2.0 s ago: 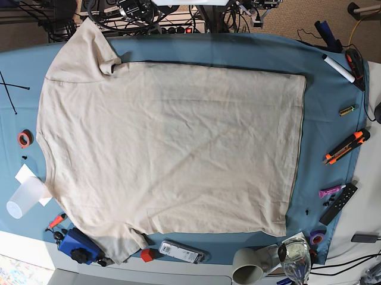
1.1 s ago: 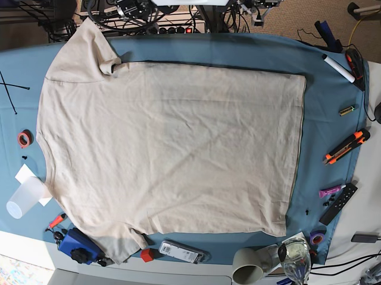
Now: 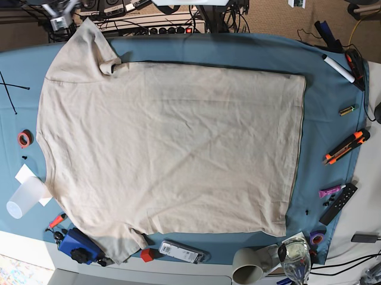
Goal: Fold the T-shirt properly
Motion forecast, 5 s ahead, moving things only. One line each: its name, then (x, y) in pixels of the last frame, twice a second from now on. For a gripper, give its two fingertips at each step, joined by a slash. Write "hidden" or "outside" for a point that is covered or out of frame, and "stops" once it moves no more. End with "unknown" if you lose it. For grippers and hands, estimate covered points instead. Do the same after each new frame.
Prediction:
robot's left gripper: outside (285, 11)/(285, 11) (286, 10)/(286, 10) (287, 12)/(286, 12) (287, 12)/(286, 12) (287, 26)/(287, 26) (295, 72)/(282, 69) (322, 102)/(303, 104) (334, 92)/(317, 96) (318, 84)/(303, 87) (302, 87)/(288, 90)
robot's right gripper: outside (47, 15)/(47, 15) (58, 22)/(43, 25) (65, 28)/(56, 26) (91, 31)/(82, 29) (93, 35)/(85, 33) (94, 35)/(86, 33) (95, 33)/(87, 31) stops

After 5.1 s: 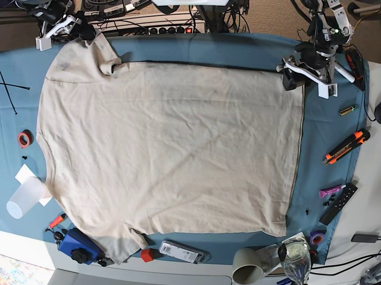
beige T-shirt: (164, 148) (164, 147) (165, 144) (171, 132) (171, 130) (170, 132) (168, 140) (166, 147) (164, 153) (164, 156) (164, 158)
robot's left gripper: (302, 87)/(288, 90) (298, 88)/(296, 88) (292, 76)/(291, 76) (311, 67)/(309, 67) (314, 63)/(313, 63) (313, 68)/(311, 68) (314, 79)/(312, 80) (307, 100)/(306, 100) (294, 119)/(292, 119) (302, 140)/(301, 140) (293, 152)/(292, 152)
robot's right gripper: (96, 32)/(87, 30) (91, 34)/(90, 33) (74, 33)/(74, 33) (53, 23)/(52, 23) (49, 31)/(49, 31) (44, 45)/(44, 45) (33, 65)/(32, 65) (45, 87)/(45, 87) (35, 103)/(35, 103) (51, 120)/(50, 120) (60, 134)/(59, 134)

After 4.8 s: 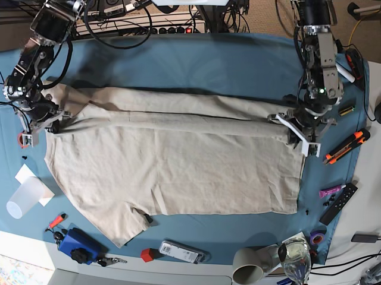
robot's left gripper: (293, 144)/(291, 144) (300, 158)/(299, 158) (296, 162)/(294, 162) (303, 164)/(291, 164) (307, 171)/(292, 171) (318, 141)/(306, 145) (309, 135)/(297, 138) (303, 118)/(296, 119) (298, 118)/(292, 119) (303, 117)/(297, 119) (309, 115)/(303, 117)
robot's right gripper: (59, 126)/(59, 126) (57, 143)/(56, 143) (59, 144)/(59, 144) (66, 153)/(59, 152) (49, 161)/(41, 159) (35, 157)/(28, 154) (36, 153)/(29, 151) (25, 134)/(19, 130) (34, 130)/(27, 126) (37, 121)/(30, 117) (34, 121)/(27, 117)

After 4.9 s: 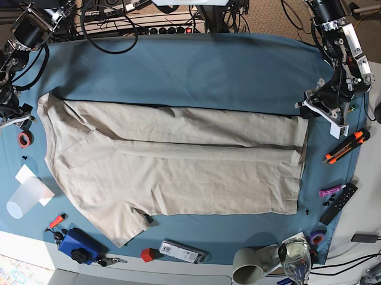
beige T-shirt: (163, 163) (163, 163) (163, 163) (163, 163) (163, 163) (163, 163) (163, 163) (163, 163) (164, 161) (165, 158) (165, 137)
robot's left gripper: (310, 115)/(303, 117) (303, 115)/(296, 116) (303, 115)/(297, 116) (300, 121)/(293, 121) (297, 121)/(291, 121) (305, 125)/(298, 124) (319, 143)/(307, 144) (302, 133)/(291, 136) (293, 133)/(292, 133) (301, 127)/(300, 127) (309, 101)/(308, 101)
robot's right gripper: (34, 122)/(26, 119) (38, 118)/(31, 113) (39, 144)/(32, 139) (44, 122)/(37, 117) (60, 112)/(54, 108) (64, 111)/(59, 107) (64, 110)/(59, 107) (64, 110)/(59, 107) (63, 107)/(62, 107) (52, 107)/(51, 107) (41, 105)/(40, 105)

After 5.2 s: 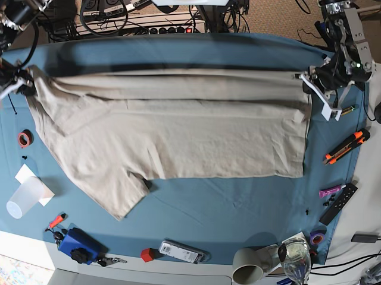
beige T-shirt: (165, 128) (164, 115) (164, 115) (164, 115) (164, 115) (164, 115) (164, 115) (166, 114) (169, 109) stops
robot's left gripper: (308, 93)/(307, 93) (308, 83)/(307, 83) (327, 99)/(314, 98) (329, 112)/(316, 110) (329, 109)/(315, 107) (327, 107)/(314, 105) (327, 107)/(314, 105) (328, 109)/(314, 107) (328, 110)/(314, 108) (328, 122)/(314, 120) (326, 146)/(306, 143)
robot's right gripper: (35, 88)/(34, 87) (40, 65)/(39, 65) (33, 76)/(27, 74) (15, 128)/(9, 127) (51, 157)/(36, 158) (68, 168)/(53, 167) (82, 158)/(72, 157) (72, 141)/(71, 141) (65, 113)/(63, 113) (64, 117)/(57, 117) (59, 138)/(51, 138)

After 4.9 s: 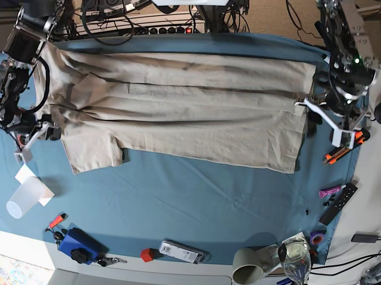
robot's left gripper: (329, 142)/(308, 139) (296, 160)/(277, 156) (295, 164)/(277, 162) (291, 161)/(275, 159) (291, 162)/(276, 160) (291, 162)/(275, 160) (283, 161)/(283, 161) (283, 170)/(282, 170) (296, 176)/(285, 175) (289, 166)/(274, 165) (270, 158)/(270, 158)
robot's right gripper: (61, 130)/(53, 130) (50, 163)/(42, 163) (50, 162)/(42, 162) (48, 157)/(40, 155) (70, 142)/(62, 141) (80, 144)/(72, 143) (76, 142)/(75, 142) (66, 161)/(66, 161) (67, 159)/(66, 159) (67, 159)/(66, 159) (67, 162)/(66, 162)

